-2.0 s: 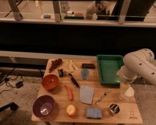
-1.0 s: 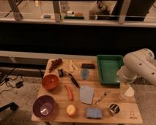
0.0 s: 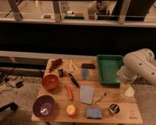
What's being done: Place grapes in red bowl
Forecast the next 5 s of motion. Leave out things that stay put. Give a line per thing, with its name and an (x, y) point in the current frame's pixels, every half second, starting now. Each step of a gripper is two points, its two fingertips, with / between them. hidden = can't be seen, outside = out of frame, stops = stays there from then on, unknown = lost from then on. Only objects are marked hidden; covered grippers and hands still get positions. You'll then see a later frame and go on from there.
robot's right gripper: (122, 92)/(118, 74) (122, 92)/(118, 74) (122, 92)/(118, 74) (122, 92)/(118, 74) (122, 92)/(118, 74) (122, 92)/(118, 74) (122, 92)/(118, 74) (122, 92)/(118, 74) (121, 89)/(117, 71) (113, 83)/(107, 66) (103, 79)/(96, 63)

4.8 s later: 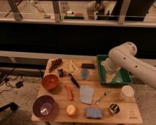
robot's right gripper: (108, 81)/(101, 64) (96, 76)/(89, 60) (92, 74)/(85, 59) (91, 74)/(84, 59) (86, 71)/(79, 57) (81, 68)/(74, 54) (72, 65)/(64, 52) (67, 65)/(58, 52) (67, 65)/(58, 52) (65, 65)/(55, 53) (62, 65)/(53, 53)

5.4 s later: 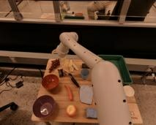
robot's right gripper: (60, 65)/(52, 53) (59, 65)/(50, 55) (56, 67)/(46, 57) (56, 68)/(47, 59) (56, 68)/(47, 59) (56, 68)/(47, 59) (57, 68)/(49, 58) (56, 66)/(52, 60) (54, 63)/(53, 63) (53, 63)/(53, 62) (53, 61)/(52, 60)

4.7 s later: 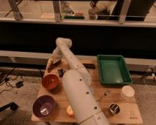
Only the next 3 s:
bunch of red grapes: (54, 65) (54, 64) (53, 61) (51, 61) (49, 62) (46, 65) (44, 66)
robot's right gripper: (53, 62)/(52, 62) (52, 60)/(51, 59) (51, 56)/(50, 55) (50, 55)/(50, 54) (47, 55)/(47, 54) (45, 58)/(44, 57) (43, 61)/(43, 60)

